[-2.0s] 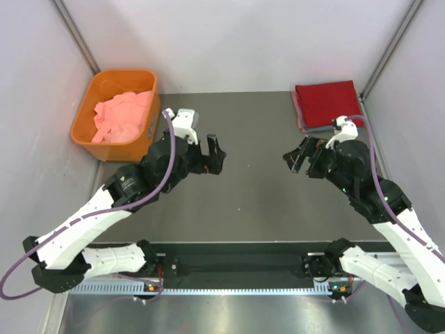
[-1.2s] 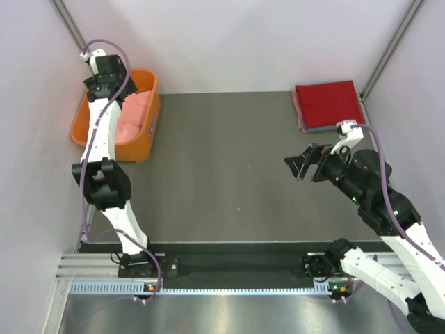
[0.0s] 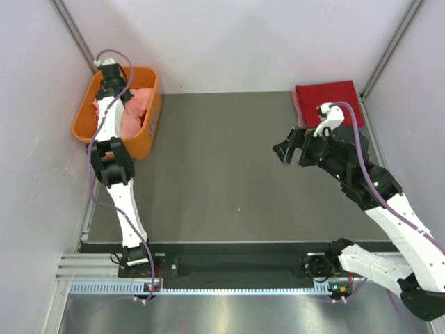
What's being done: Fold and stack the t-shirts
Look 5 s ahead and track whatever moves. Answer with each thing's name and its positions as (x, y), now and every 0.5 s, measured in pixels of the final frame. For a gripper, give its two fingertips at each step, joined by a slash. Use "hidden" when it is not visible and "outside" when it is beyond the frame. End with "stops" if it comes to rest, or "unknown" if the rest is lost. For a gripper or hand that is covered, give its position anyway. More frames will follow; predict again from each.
salmon pink t-shirt: (124, 114) (135, 53) (184, 94) (230, 180) (233, 188) (234, 189) (238, 187) (234, 179) (231, 182) (232, 180) (254, 149)
robot's left gripper: (125, 96)/(125, 96) (110, 1)/(110, 1) outside (239, 157)/(240, 157) (199, 177)/(213, 177) (198, 208)/(211, 207) (198, 192)/(198, 192) (201, 153)/(201, 153) (197, 159)/(197, 159) (196, 158)/(196, 158) (179, 117)/(179, 117)
robot's right gripper: (275, 146)/(299, 144) (283, 151)/(306, 149) (286, 159)/(309, 158) (284, 174)/(307, 177) (276, 194)/(296, 199) (262, 194)/(279, 199) (282, 175)/(282, 175) (288, 162)/(293, 163) (269, 195)/(282, 198) (274, 192)/(274, 192) (333, 130)/(333, 130)

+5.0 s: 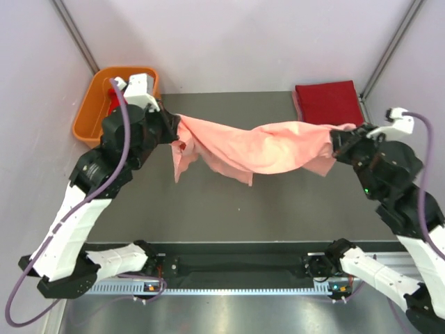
salmon pink t-shirt: (254, 148) (239, 177) (238, 175) (238, 175) (238, 175) (238, 175) (238, 175) (239, 175) (239, 175) stops
robot's left gripper: (179, 117)/(179, 117) (194, 123)/(194, 123) (194, 116)/(204, 115) (180, 191)/(191, 189) (185, 199)/(192, 197) (195, 179)/(195, 179) (189, 183)/(194, 182) (187, 209)/(193, 208) (195, 195)/(195, 195) (205, 152)/(210, 152) (192, 169)/(198, 169)
robot's right gripper: (333, 130)/(333, 130) (316, 147)/(316, 147) (303, 152)/(307, 154) (286, 161)/(297, 163) (282, 163)/(293, 166) (283, 167)/(294, 169) (283, 171)/(294, 173) (281, 171)/(292, 173) (281, 171)/(292, 173) (285, 176)/(296, 178) (284, 176)/(295, 178)

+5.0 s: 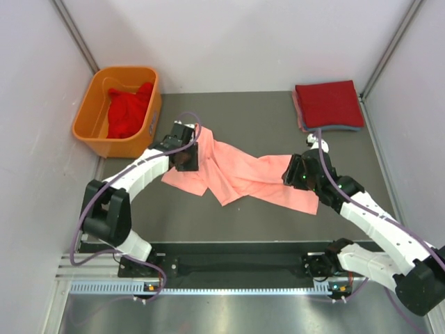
robot's left gripper: (192, 169)/(198, 169) (197, 170)/(202, 170) (195, 173)/(201, 173) (198, 173)/(200, 173) (203, 175)/(203, 175) (188, 153)/(188, 153) (175, 142)/(175, 142) (155, 140)/(155, 140) (156, 140)/(156, 140) (156, 145)/(156, 145) (169, 156)/(169, 156)
robot's right gripper: (284, 176)/(295, 178) (283, 177)/(294, 179) (283, 177)/(294, 179) (283, 177)/(294, 179) (287, 187)/(298, 191) (309, 200)/(317, 208) (315, 186)/(324, 194) (308, 180)/(317, 187) (305, 185)/(310, 188) (324, 178)/(324, 178) (306, 139)/(306, 139)

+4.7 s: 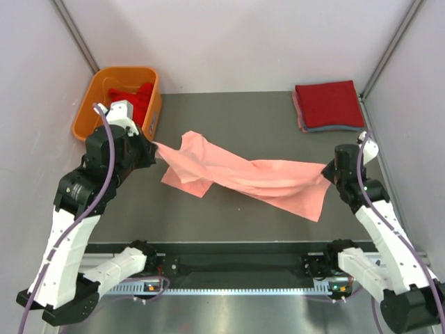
robot's left gripper: (157, 145)/(157, 145) (170, 159)/(170, 159) (162, 156)/(162, 156) (159, 151)/(159, 151) (164, 153)/(164, 153) (158, 162)/(158, 162) (155, 162)/(155, 162) (159, 163)/(159, 163) (154, 163)/(154, 163) stops
robot's right gripper: (329, 168)/(329, 168) (285, 128)/(290, 129) (289, 151)/(297, 154) (286, 159)/(287, 159) (309, 162)/(309, 163) (308, 178)/(316, 181) (309, 179)/(315, 184) (312, 180)/(317, 185) (312, 177)/(317, 182) (316, 176)/(320, 182) (313, 179)/(315, 182)

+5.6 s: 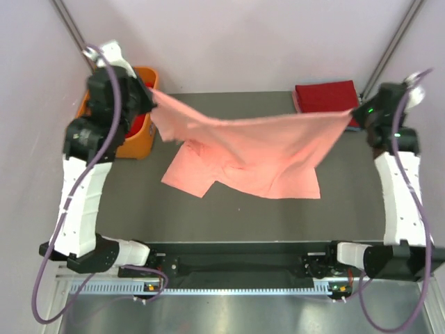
salmon pink t-shirt: (248, 149) (243, 177) (250, 200) (253, 193) (254, 186) (255, 181) (255, 185) (256, 191) stops
robot's left gripper: (150, 93)/(150, 93) (70, 98)/(70, 98) (109, 81)/(109, 81) (186, 97)/(186, 97) (195, 96)/(195, 96) (192, 112)/(192, 112) (184, 120)/(184, 120) (183, 161)/(183, 161) (187, 181)/(187, 181) (188, 181)/(188, 181) (187, 190)/(187, 190)
robot's right gripper: (356, 111)/(356, 111) outside (431, 117)/(431, 117) (339, 128)/(339, 128) (332, 114)/(332, 114) (332, 122)/(332, 122) (337, 135)/(337, 135) (338, 148)/(338, 148) (337, 152)/(337, 152) (338, 153)/(338, 153) (337, 155)/(338, 155)

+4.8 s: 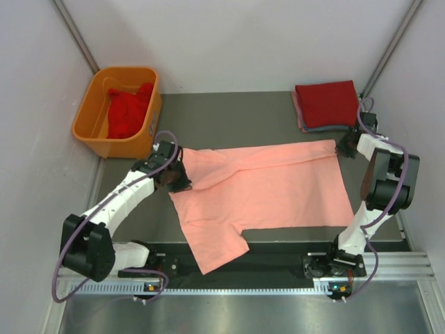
robot's left gripper: (191, 188)/(191, 188) (179, 178)/(183, 177) (190, 143)/(192, 143) (177, 149)/(178, 149) (175, 136)/(180, 134) (184, 154)/(186, 154) (181, 155)/(183, 155) (174, 155)/(174, 155) (173, 161)/(173, 161) (171, 161)/(171, 161) (171, 154)/(171, 154)
robot's right gripper: (338, 153)/(338, 153) (338, 158)/(341, 160) (333, 148)/(336, 150) (333, 151)/(336, 153) (305, 140)/(312, 144) (234, 165)/(242, 170) (213, 183)/(220, 187) (207, 184)/(214, 189) (208, 186)/(216, 190) stops

